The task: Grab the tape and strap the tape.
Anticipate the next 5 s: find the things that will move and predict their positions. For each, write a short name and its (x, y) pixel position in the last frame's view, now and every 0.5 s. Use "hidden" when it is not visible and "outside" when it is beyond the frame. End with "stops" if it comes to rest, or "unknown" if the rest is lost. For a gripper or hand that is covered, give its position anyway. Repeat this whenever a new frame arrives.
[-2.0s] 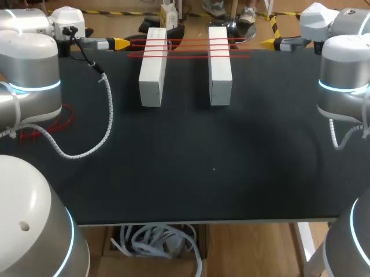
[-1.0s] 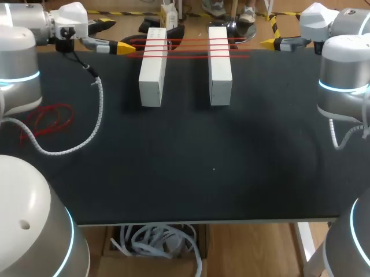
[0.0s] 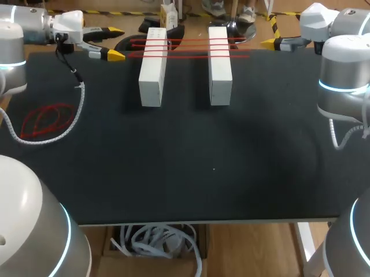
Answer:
red zip tie: (188, 57) (188, 57) (188, 57) (188, 57) (188, 57) (188, 57) (189, 57) (190, 51) (190, 42) (191, 33) (191, 30)
robot's left gripper: (122, 44) (124, 48) (126, 52) (127, 53) (128, 56) (128, 56) (128, 54) (128, 48) (127, 40) (125, 31) (123, 24)

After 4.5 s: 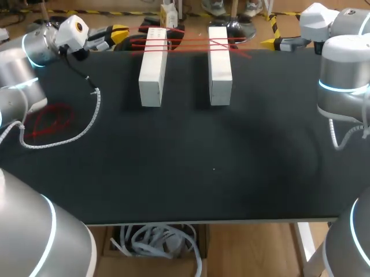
red zip tie: (191, 33) (191, 30) (190, 27) (193, 10) (195, 2) (202, 1) (202, 6) stops
robot's left gripper: (125, 31) (123, 24) (123, 24) (131, 10) (132, 0) (131, 1) (129, 6) stops
robot's right gripper: (280, 31) (280, 31) (280, 31) (280, 31) (280, 31) (280, 31) (280, 31) (280, 31) (281, 31) (292, 38) (280, 51)

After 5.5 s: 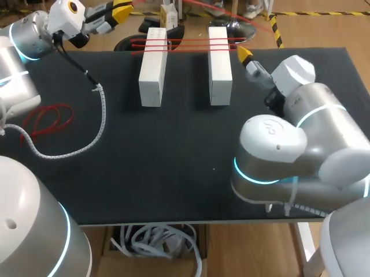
robot's right gripper: (264, 62) (253, 65) (248, 62) (252, 64) (252, 68) (250, 61) (252, 45) (245, 35) (244, 26) (246, 25) (250, 25)

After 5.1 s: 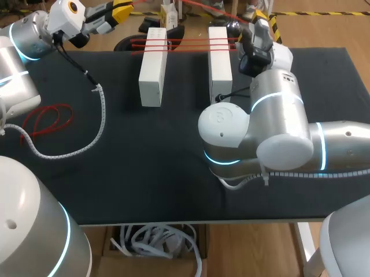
red zip tie: (203, 6) (203, 6) (203, 6) (203, 5) (203, 5) (203, 8) (204, 8) (206, 6) (205, 32) stops
robot's left gripper: (128, 6) (128, 6) (128, 6) (128, 6) (128, 6) (129, 13) (127, 10) (138, 7) (143, 5) (146, 5) (146, 4)

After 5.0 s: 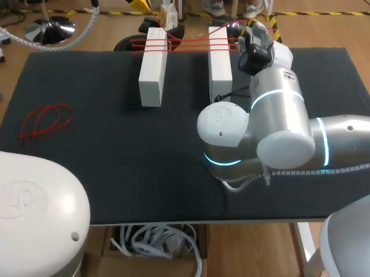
red zip tie: (205, 32) (208, 32) (208, 31) (200, 34) (199, 33) (197, 32) (197, 31) (194, 29) (193, 27) (195, 26) (195, 23)
robot's right gripper: (251, 24) (251, 18) (253, 15) (239, 16) (238, 10) (232, 7) (232, 7) (224, 9) outside outside outside

